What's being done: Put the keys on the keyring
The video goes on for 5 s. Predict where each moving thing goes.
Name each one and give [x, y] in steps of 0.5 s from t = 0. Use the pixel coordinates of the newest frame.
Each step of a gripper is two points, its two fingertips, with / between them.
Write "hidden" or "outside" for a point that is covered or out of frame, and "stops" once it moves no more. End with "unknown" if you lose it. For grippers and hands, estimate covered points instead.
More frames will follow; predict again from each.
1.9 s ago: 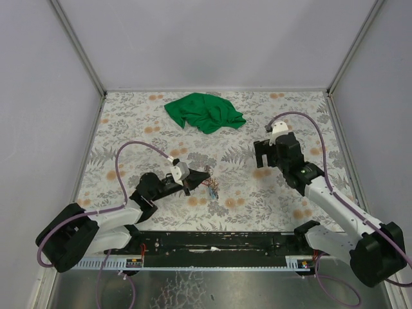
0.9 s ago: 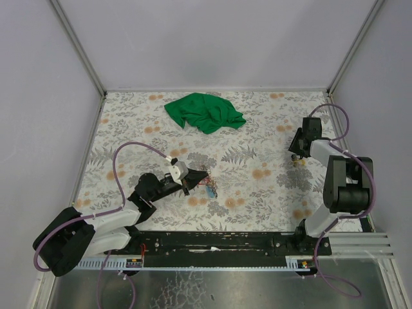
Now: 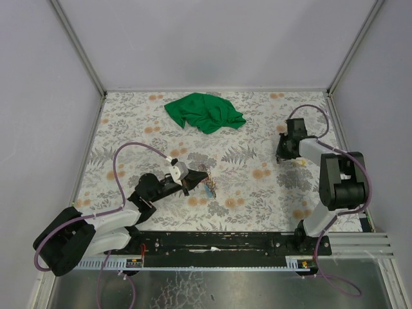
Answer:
key with black tag: [279, 160] [257, 174] [252, 184] [252, 184] hidden hidden hidden hidden [230, 188] stops
robot's right gripper: [278, 156]/[278, 156] [250, 169]/[250, 169] [250, 181]/[250, 180] [243, 179]/[251, 177] [245, 188]/[254, 185] [231, 176]/[238, 174] [239, 161]/[241, 161] [242, 169]/[243, 169] [235, 186]/[237, 186] [237, 182]/[241, 180] [231, 184]/[236, 180]

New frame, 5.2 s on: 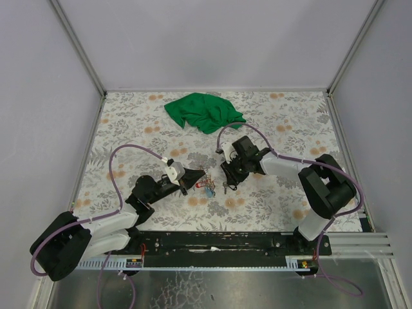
key with black tag: [230, 187] [230, 187] [231, 185] [242, 181] [248, 180] [247, 179] hidden hidden hidden [239, 179] [239, 179]
robot's right gripper: [229, 184]/[233, 180] [226, 184]/[230, 179] [228, 181]/[230, 179] [244, 173]/[247, 172] [244, 175]/[247, 174] [236, 173]/[246, 171] [242, 179]/[257, 178] [236, 182]/[251, 181] [228, 184]/[242, 181] [243, 173]/[250, 172] [243, 172]/[247, 172]

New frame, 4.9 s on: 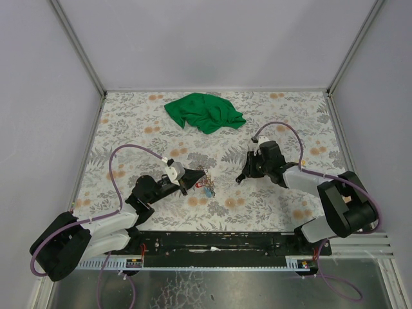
keyring with red and blue tagged keys: [207, 184] [207, 184] [207, 184] [207, 184] [207, 184] [207, 184] [207, 185] [207, 188] [208, 193] [209, 197] [207, 198]
key with black tag: [239, 179] [239, 179] [239, 179] [239, 179] [239, 179] [238, 177] [239, 171] [233, 172] [229, 176] [223, 187] [217, 189]
robot's left gripper: [205, 172]/[205, 172] [205, 172]/[205, 172] [205, 172]/[205, 172] [205, 172]/[205, 172] [205, 172]/[205, 172] [205, 172]/[205, 172] [205, 174]/[205, 174] [205, 176]/[205, 176] [209, 184]/[209, 184] stops
robot's right gripper: [243, 171]/[247, 171] [242, 173]/[245, 173] [242, 172]/[243, 172] [242, 173]/[244, 173] [243, 174]/[245, 174] [243, 174]/[243, 174] [239, 170]/[239, 170] [231, 167]/[231, 167] [228, 175]/[228, 175] [221, 185]/[221, 185] [218, 187]/[218, 187]

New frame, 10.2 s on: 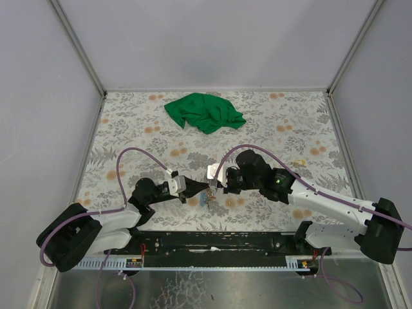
keyring with red and blue tagged keys: [208, 196] [208, 196] [208, 195] [209, 195] [210, 193] [210, 192] [211, 193] [212, 193] [214, 194] stops
key with black tag: [214, 185] [214, 185] [214, 185] [214, 185] [215, 185] [215, 187] [216, 190] [217, 191] [220, 193] [222, 194] [226, 195]
robot's left gripper: [210, 185]/[210, 185] [210, 185]/[210, 185] [210, 185]/[210, 185] [211, 184]/[211, 184] [211, 180]/[211, 180] [211, 175]/[211, 175] [208, 171]/[208, 172] [208, 169]/[210, 174] [215, 175]/[216, 180] [217, 178]/[218, 182] [218, 177]/[218, 177]

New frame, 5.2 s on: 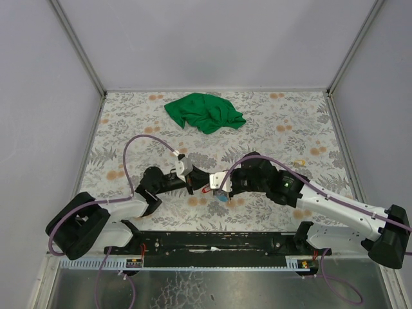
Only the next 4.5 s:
robot's left gripper: [216, 175]/[216, 175] [215, 172]/[215, 172] [213, 171]/[214, 172] [214, 170]/[216, 174] [220, 174]/[221, 180] [222, 179]/[222, 179] [220, 177]/[220, 177] [218, 176]/[218, 176] [217, 174]/[217, 175] [208, 166]/[210, 169]

